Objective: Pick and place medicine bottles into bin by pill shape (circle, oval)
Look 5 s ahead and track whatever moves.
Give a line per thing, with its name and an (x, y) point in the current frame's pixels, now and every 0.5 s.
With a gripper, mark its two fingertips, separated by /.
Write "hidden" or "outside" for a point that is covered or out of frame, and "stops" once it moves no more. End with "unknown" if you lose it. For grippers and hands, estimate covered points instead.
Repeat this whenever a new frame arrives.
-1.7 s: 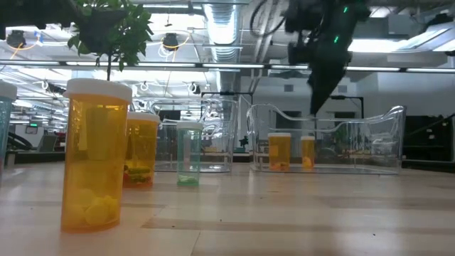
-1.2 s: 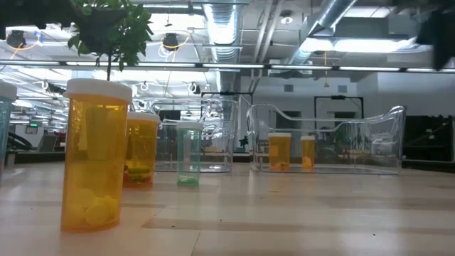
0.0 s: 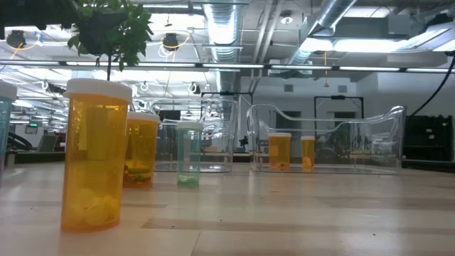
pale yellow pill bottle: hidden hidden hidden hidden hidden hidden hidden (368, 60) (302, 83) (237, 107) (208, 122)
robot's left gripper: (127, 20)/outside (127, 20)/outside (127, 20)/outside (127, 22)/outside (127, 21)/outside (127, 21)/outside (127, 21)/outside (127, 21)/outside (127, 22)/outside (127, 28)/(117, 2) (127, 30)/(117, 4)
robot's right gripper: outside outside outside outside outside outside outside (364, 57)/(347, 63) (231, 50)/(230, 53) (211, 102)/(213, 104) (201, 120)/(204, 120)

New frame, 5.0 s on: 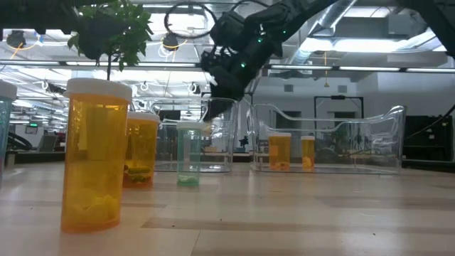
pale yellow pill bottle: (208, 122) (207, 128) (207, 134) (204, 127) (204, 122) (206, 130) (205, 140) (204, 150) (205, 154) stops
robot's right gripper: (201, 120)/(204, 120) (201, 124)/(204, 125) (203, 136)/(206, 137) (201, 129)/(203, 130) (199, 119)/(202, 120) (197, 126)/(199, 126) (197, 141)/(200, 141) (201, 149)/(204, 149) (201, 154)/(204, 153) (201, 154)/(205, 153) (203, 136)/(208, 137)

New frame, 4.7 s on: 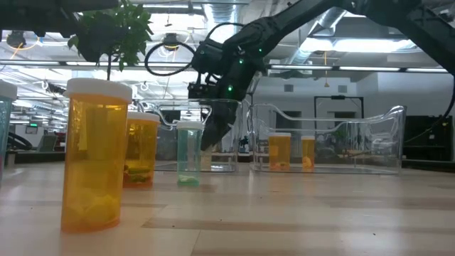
robot's right gripper: (201, 150)/(206, 150) (212, 125)/(215, 126) (262, 40)/(260, 50) outside (229, 7)/(228, 23) (136, 50)/(144, 64) (142, 85)/(148, 98) (189, 99)/(190, 111) (182, 97)/(186, 108) (187, 116)/(190, 124) (175, 113)/(181, 122)

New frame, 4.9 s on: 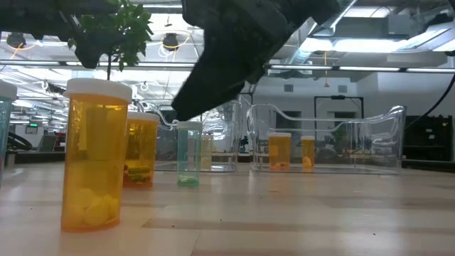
green pill bottle: (189, 154) (189, 154) (189, 154) (189, 154) (189, 154) (189, 154) (189, 154) (189, 154) (193, 130) (198, 99) (197, 86)
robot's right gripper: (174, 112)/(180, 121) (178, 121)/(184, 127) (178, 122)/(185, 128) (179, 121)/(184, 128) (179, 120)/(184, 127) (178, 139)/(183, 141) (176, 132)/(180, 136) (179, 135)/(182, 137) (189, 107)/(190, 111) (210, 10)/(211, 16) (187, 81)/(191, 84)

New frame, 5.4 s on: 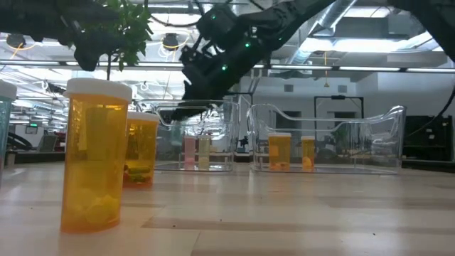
green pill bottle: (176, 128) (178, 137) (180, 145) (181, 149) stops
robot's right gripper: (171, 118)/(176, 119) (175, 133)/(179, 133) (175, 137)/(179, 138) (175, 136)/(179, 137) (174, 136)/(180, 137) (173, 114)/(180, 117) (271, 9)/(270, 26) outside outside/(145, 45) (59, 29)/(88, 82) (73, 90)/(98, 122)

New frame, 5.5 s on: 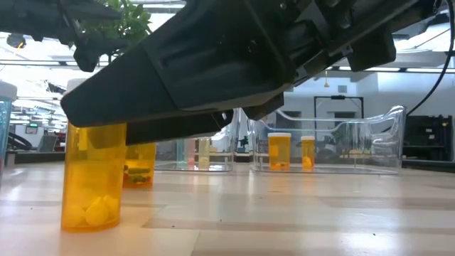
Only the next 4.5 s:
tall orange pill bottle: (95, 155) (96, 155) (99, 152) (129, 131) (160, 111) (187, 89) (200, 62) (213, 36) (230, 14) (257, 13)
robot's right gripper: (68, 116)/(95, 140) (66, 108)/(92, 132) (74, 116)/(87, 128) outside (186, 27)/(187, 32) (172, 77)/(174, 82) (171, 111)/(173, 116) (177, 113)/(179, 116) outside (240, 16)/(236, 30)

